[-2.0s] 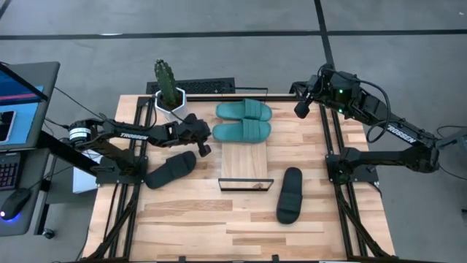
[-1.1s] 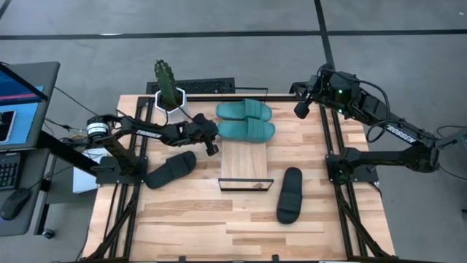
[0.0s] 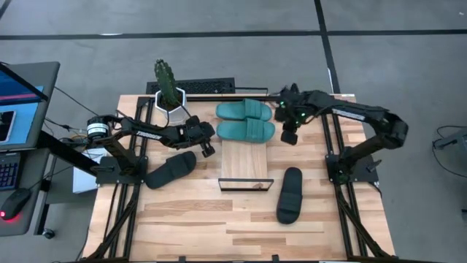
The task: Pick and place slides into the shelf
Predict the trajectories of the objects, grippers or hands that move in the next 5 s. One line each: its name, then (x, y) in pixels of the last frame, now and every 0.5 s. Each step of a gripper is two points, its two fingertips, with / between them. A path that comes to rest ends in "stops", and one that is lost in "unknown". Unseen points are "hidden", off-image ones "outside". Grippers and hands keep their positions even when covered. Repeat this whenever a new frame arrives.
robot's left gripper: (210, 135)/(210, 135) (211, 135)/(211, 135) (211, 135)/(211, 135) (211, 135)/(211, 135) (211, 134)/(211, 134) (213, 132)/(213, 132) (204, 139)/(204, 139) (202, 145)/(202, 145) stops
robot's right gripper: (283, 130)/(283, 130) (279, 147)/(279, 147) (272, 143)/(272, 143) (271, 139)/(271, 139) (275, 134)/(275, 134) (271, 111)/(271, 111) (279, 118)/(279, 118) (282, 131)/(282, 131) (287, 155)/(287, 155) (295, 192)/(295, 192) (293, 209)/(293, 209)

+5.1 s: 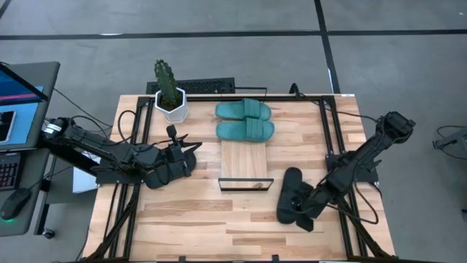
black slide sandal: (290, 196) (291, 194) (290, 191) (288, 188) (287, 187) (287, 187) (287, 186) (287, 183) (288, 182) stops
robot's right gripper: (292, 214)/(292, 214) (296, 215)/(296, 215) (302, 197)/(302, 197) (294, 206)/(294, 206) (290, 206)/(290, 206) (292, 205)/(292, 205) (295, 201)/(295, 201) (292, 199)/(292, 199) (301, 191)/(301, 191) (308, 186)/(308, 186) (309, 194)/(309, 194)

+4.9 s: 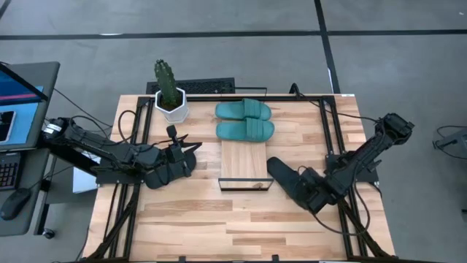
robot's right gripper: (311, 189)/(311, 189) (304, 198)/(305, 198) (306, 195)/(308, 190) (306, 195)/(307, 190) (303, 190)/(303, 185) (302, 189)/(302, 185) (305, 189)/(304, 184) (306, 190)/(305, 186) (310, 187)/(310, 182) (297, 174)/(296, 170) (297, 174)/(296, 170)

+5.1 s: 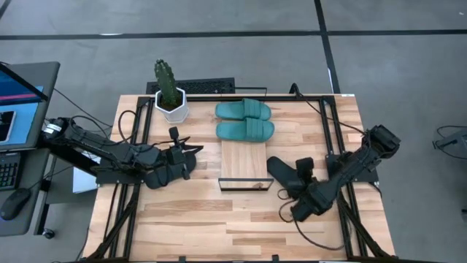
robot's right gripper: (300, 177)/(300, 172) (306, 190)/(306, 186) (306, 188)/(306, 184) (306, 186)/(306, 183) (306, 184)/(306, 181) (312, 178)/(312, 178) (309, 186)/(309, 186) (311, 190)/(313, 185) (309, 201)/(309, 195) (304, 200)/(305, 195) (305, 198)/(305, 193)

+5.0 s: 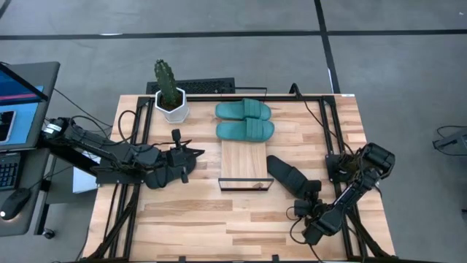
black slide sandal: (289, 178) (307, 169) (310, 158) (296, 139) (290, 115) (281, 110) (264, 104) (252, 123) (249, 144) (247, 147) (245, 147)
robot's right gripper: (305, 198)/(305, 193) (314, 190)/(314, 190) (322, 180)/(322, 180) (305, 165)/(305, 165) (303, 138)/(303, 138) (303, 129)/(303, 129) (289, 119)/(289, 119) (278, 133)/(278, 133) (277, 149)/(277, 148) (274, 152)/(274, 151) (270, 154)/(270, 154)

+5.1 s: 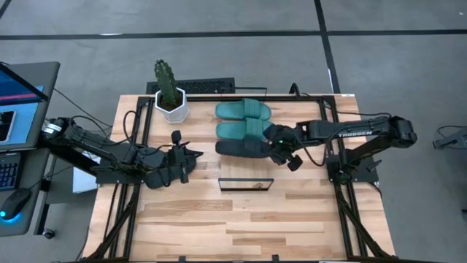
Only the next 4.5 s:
robot's left gripper: (204, 154)/(204, 154) (204, 154)/(204, 154) (204, 154)/(204, 154) (204, 154)/(204, 154) (204, 154)/(204, 154) (203, 154)/(203, 154) (203, 154)/(203, 154) (198, 145)/(198, 145) (174, 139)/(174, 139) (171, 152)/(171, 152)
robot's right gripper: (270, 153)/(270, 153) (270, 152)/(270, 152) (272, 153)/(271, 152) (272, 154)/(271, 151) (273, 157)/(271, 153) (272, 159)/(268, 151) (277, 160)/(273, 151) (275, 144)/(276, 134) (289, 123)/(292, 111) (290, 132)/(292, 121)

